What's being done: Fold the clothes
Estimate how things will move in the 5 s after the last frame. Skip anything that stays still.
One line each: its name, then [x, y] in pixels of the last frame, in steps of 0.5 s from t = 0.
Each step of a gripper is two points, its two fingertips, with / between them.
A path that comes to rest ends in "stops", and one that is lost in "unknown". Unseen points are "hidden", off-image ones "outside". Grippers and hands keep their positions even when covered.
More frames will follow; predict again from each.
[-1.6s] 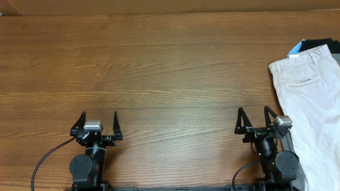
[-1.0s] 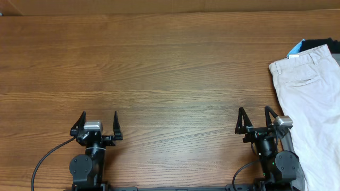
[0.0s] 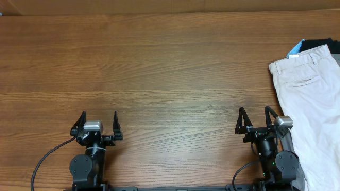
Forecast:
robot's right gripper: [240, 111]/[266, 109] [254, 106]/[276, 102] [275, 78]/[307, 84] [257, 58]/[285, 58] [261, 73]/[285, 71] [270, 79]/[286, 77] [281, 79]/[282, 79] [282, 67]/[285, 67] [274, 71]/[284, 72] [267, 76]/[287, 77] [274, 76]/[286, 76]

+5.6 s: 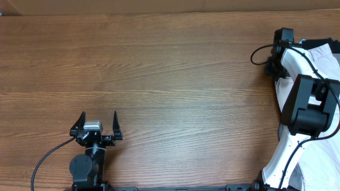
beige shorts: [317, 112] [317, 112] [317, 112] [317, 112] [317, 112] [312, 109] [304, 102] [268, 96] [214, 89] [172, 89] [171, 89]
robot's right gripper: [280, 76]/[280, 76] [282, 70]/[285, 70] [271, 70]/[284, 72] [274, 65]/[285, 67] [282, 66]/[283, 66] [291, 55]/[292, 56] [284, 43]/[285, 43] [197, 30]/[198, 30] [134, 61]/[135, 61] [119, 69]/[132, 66] [218, 41]/[242, 51]

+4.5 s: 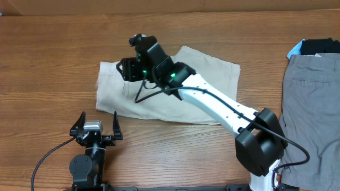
beige shorts: [171, 89] [171, 89] [171, 89] [171, 89] [171, 89] [171, 89] [171, 89] [174, 89] [154, 86] [125, 79] [145, 77]
robot's left gripper: [85, 113]/[114, 112] [85, 113]/[114, 112] [83, 111]/[113, 110] [75, 95]/[108, 96] [83, 55]/[111, 59] [69, 82]/[88, 74] [93, 88]/[109, 82] [111, 85]/[116, 84] [89, 86]/[90, 86] [62, 62]/[62, 62] [117, 41]/[118, 41]
robot's right gripper: [121, 69]/[135, 66] [223, 42]/[246, 53] [255, 42]/[277, 57] stops

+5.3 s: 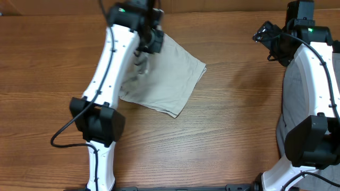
beige shorts: [159, 75] [162, 78] [164, 79] [165, 79] [165, 79] [156, 75] [129, 64] [102, 53] [80, 54] [58, 56] [66, 47]
robot's left gripper: [154, 49]/[155, 49] [176, 66]/[177, 66] [175, 75]/[183, 78] [158, 61]/[170, 65] [125, 61]/[143, 62] [138, 70]/[150, 69] [145, 68]/[146, 68] [81, 58]/[81, 58] [23, 86]/[23, 85] [58, 80]/[57, 74] [68, 67]/[68, 66]

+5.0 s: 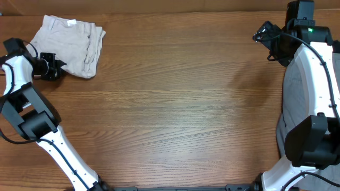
beige shorts: [67, 46] [58, 42] [41, 41] [39, 40] [40, 40] [41, 41] [41, 40] [41, 40] [40, 44] [40, 45] [42, 46]
robot's left gripper: [68, 66]/[68, 66] [56, 66]/[56, 65] [42, 61]/[42, 60] [39, 59]/[40, 57] [42, 65]/[45, 55] [38, 62]/[42, 53] [39, 67]/[44, 60] [35, 56]/[40, 49] [34, 50]/[36, 48] [55, 55]/[55, 55] [58, 56]/[58, 56]

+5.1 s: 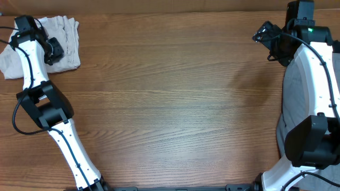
robot's left gripper: [56, 57]/[61, 54] [52, 54]/[66, 45] [42, 27]/[62, 13] [43, 28]/[62, 14] [43, 28]/[62, 14] [43, 28]/[62, 14] [43, 28]/[62, 14] [43, 28]/[62, 14] [43, 28]/[62, 14] [43, 28]/[62, 14] [60, 40]/[82, 28]
robot's right gripper: [254, 41]/[276, 57] [254, 33]/[274, 49] [265, 48]/[289, 67] [269, 81]/[295, 101] [266, 57]/[294, 69] [250, 88]/[277, 89] [242, 105]/[268, 103] [240, 111]/[267, 109] stops

